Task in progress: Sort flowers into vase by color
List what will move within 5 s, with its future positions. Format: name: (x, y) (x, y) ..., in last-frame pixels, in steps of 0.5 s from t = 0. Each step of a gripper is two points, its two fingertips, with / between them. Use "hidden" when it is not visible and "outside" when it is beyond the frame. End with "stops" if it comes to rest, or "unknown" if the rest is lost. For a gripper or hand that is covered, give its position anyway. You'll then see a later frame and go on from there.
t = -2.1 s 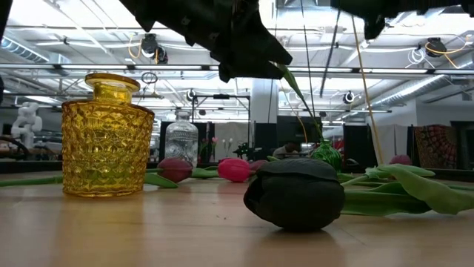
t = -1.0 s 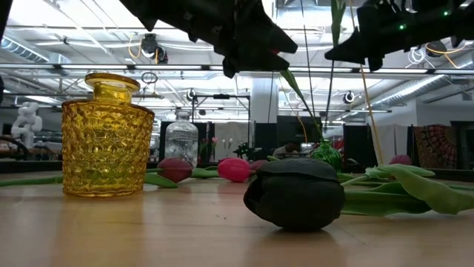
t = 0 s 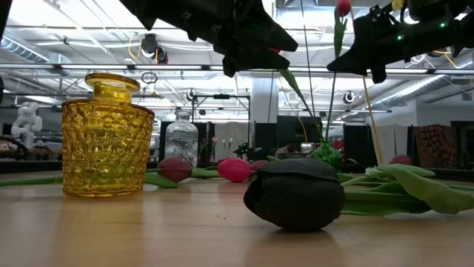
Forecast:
pink tulip: (334, 72) (335, 93) (339, 98) (343, 104) stops
robot's left gripper: (287, 64)/(295, 48) (287, 65)/(294, 49) (282, 74)/(288, 60) (282, 75)/(288, 60) (273, 87)/(279, 75) (254, 110)/(257, 104) (251, 118)/(255, 117) (248, 144)/(251, 148) (247, 160)/(250, 167) (246, 153)/(248, 163) (240, 165)/(240, 172)
robot's right gripper: (327, 68)/(327, 68) (322, 82)/(326, 85) (323, 79)/(335, 87) (337, 97)/(351, 103) (350, 103)/(363, 114) (360, 107)/(370, 124) (387, 115)/(395, 136) (404, 94)/(401, 126) (403, 33)/(379, 81) stops

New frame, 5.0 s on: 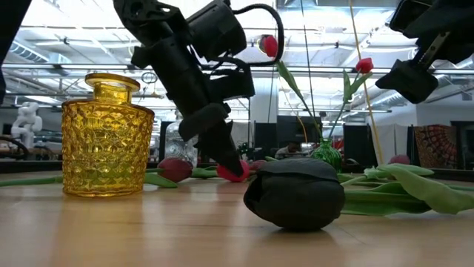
pink tulip: (322, 176) (322, 176) (317, 161) (307, 136) (292, 116) (272, 100) (252, 83) (250, 78) (253, 75) (256, 73) (257, 71)
mauve tulip: (341, 172) (341, 172) (327, 168) (305, 160) (298, 164) (300, 176) (303, 188) stops
robot's left gripper: (240, 165)/(240, 172) (235, 171)/(235, 178) (234, 172)/(234, 177) (214, 118)/(212, 118) (201, 60)/(199, 57) (209, 34)/(207, 31) (207, 9)/(205, 4) (210, 5)/outside outside outside outside
robot's right gripper: (405, 36)/(378, 83) (405, 36)/(378, 83) (405, 36)/(378, 83) (401, 38)/(375, 83) (397, 18)/(368, 67) outside/(343, 42) outside/(323, 37) (277, 17)/(277, 42) (246, 59)/(254, 76) (246, 64)/(251, 74) (248, 69)/(248, 69)

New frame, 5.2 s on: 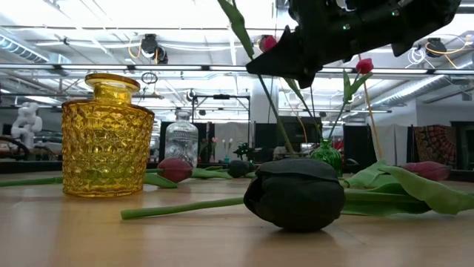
pink tulip: (258, 70) (283, 52) (314, 12) (322, 15) (312, 15) (308, 18) (306, 23) (314, 25) (327, 24) (341, 23) (344, 51)
robot's left gripper: outside outside outside outside (305, 6)/outside (316, 1)/outside (314, 14)/(315, 13) (313, 15)/(315, 14) (293, 48)/(304, 42) outside outside
robot's right gripper: (248, 68)/(248, 68) (274, 62)/(274, 62) outside outside outside outside outside outside outside (336, 4)/(336, 4) (341, 48)/(341, 48)

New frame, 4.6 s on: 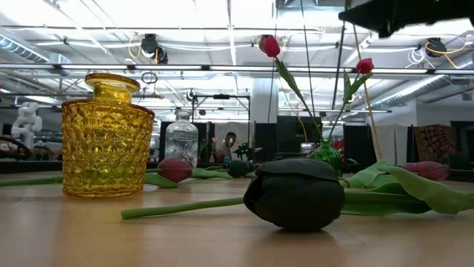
pink tulip: (344, 22) (344, 53) (342, 57) (339, 62) (336, 69) (339, 74) (349, 83) stops
robot's left gripper: outside outside outside outside outside outside (257, 1)/outside (255, 7)/outside (253, 11)/(255, 3) (253, 12)/(255, 3) (245, 30)/(245, 24)
robot's right gripper: (339, 16)/(339, 16) (340, 50)/(340, 50) (337, 51)/(337, 51) (333, 57)/(333, 57) (329, 67)/(329, 67) (329, 70)/(329, 71) (331, 93)/(333, 96) (337, 106)/(340, 112) (351, 110)/(351, 119) (363, 117)/(368, 135) (363, 105)/(364, 125)

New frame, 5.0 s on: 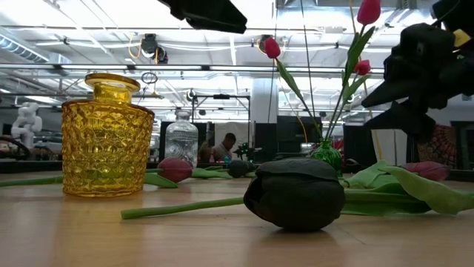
mauve tulip: (304, 190) (304, 190) (304, 190) (304, 190) (303, 190) (299, 191) (335, 195) (335, 178) (330, 190) (330, 197) (330, 197)
mauve tulip: (348, 179) (348, 179) (348, 179) (348, 179) (348, 179) (348, 179) (342, 178) (336, 146) (331, 103) (330, 63) (330, 31)
black tulip: (357, 194) (357, 194) (357, 194) (357, 194) (357, 194) (357, 194) (366, 196) stops
black tulip: (285, 174) (285, 174) (285, 174) (285, 174) (285, 174) (285, 174) (267, 175) (259, 175) stops
robot's left gripper: (245, 30)/(245, 24) (244, 31)/(245, 25) (244, 32)/(245, 26) (242, 35)/(243, 30) (242, 35)/(243, 30) (243, 38)/(243, 33) (242, 39)/(242, 35) (242, 40)/(242, 35) (243, 37)/(244, 32) outside outside
robot's right gripper: (363, 105)/(364, 125) (348, 121)/(352, 134) (328, 131)/(334, 146) (339, 159)/(347, 168) (343, 177)/(349, 180) (342, 184)/(346, 183) (334, 185)/(334, 185) (324, 146)/(324, 146) (315, 98)/(315, 98) (316, 78)/(316, 78) outside

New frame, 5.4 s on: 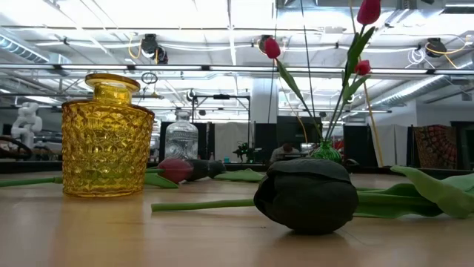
mauve tulip: hidden hidden (424, 1) (413, 5) (404, 7) (372, 10) hidden (169, 12) (155, 24) (158, 35) (162, 46)
robot's left gripper: outside outside outside outside outside outside outside (166, 1)/outside (153, 21)/(154, 20) (158, 33)/(158, 32) (165, 47)/(165, 47)

